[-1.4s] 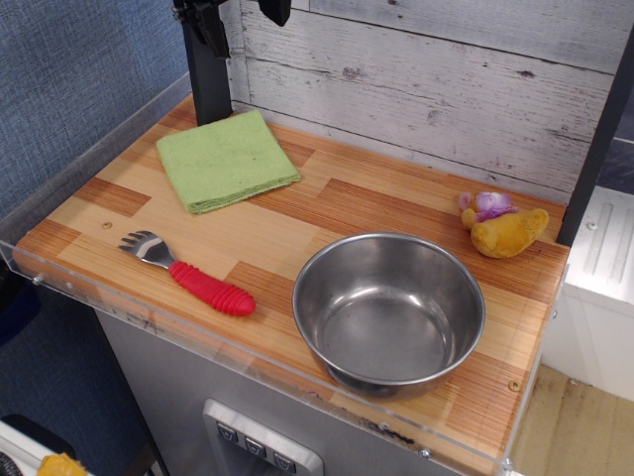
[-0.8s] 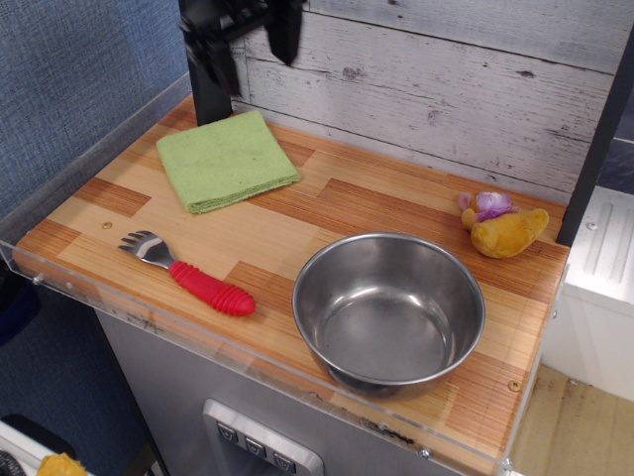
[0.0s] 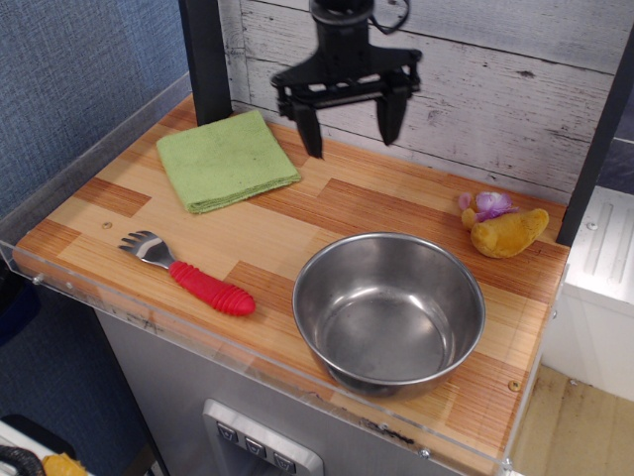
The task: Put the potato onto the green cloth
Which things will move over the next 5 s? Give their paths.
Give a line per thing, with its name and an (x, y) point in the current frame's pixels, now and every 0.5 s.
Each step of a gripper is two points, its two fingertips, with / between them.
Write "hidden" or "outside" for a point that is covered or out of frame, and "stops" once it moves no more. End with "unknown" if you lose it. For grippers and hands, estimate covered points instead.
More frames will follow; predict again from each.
yellow and purple plush toy: (503, 226) (503, 226) (503, 226) (501, 225) (493, 219) (468, 201) (410, 129) (309, 48) (261, 64) (232, 104) (203, 145)
black robot gripper: (317, 157)/(388, 144) (361, 193)/(435, 181) (404, 230)/(482, 219) (443, 259)/(518, 250) (462, 261)/(505, 255) (450, 246)/(479, 241) (396, 175)/(424, 168) (300, 93)/(326, 83) (255, 109)/(279, 99) (229, 149)/(252, 141) (203, 189)/(225, 183)

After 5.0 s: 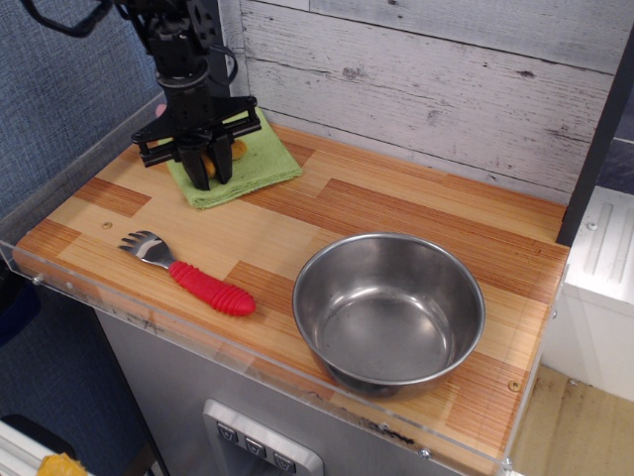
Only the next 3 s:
yellow and purple plush toy: (203, 145) (192, 143) (185, 143) stops
black robot gripper: (203, 189)/(225, 183) (200, 192)/(243, 179) (197, 173)/(256, 152) (195, 121)/(261, 94) (195, 96)/(262, 67) (195, 79)/(263, 49) (196, 62)/(263, 30)

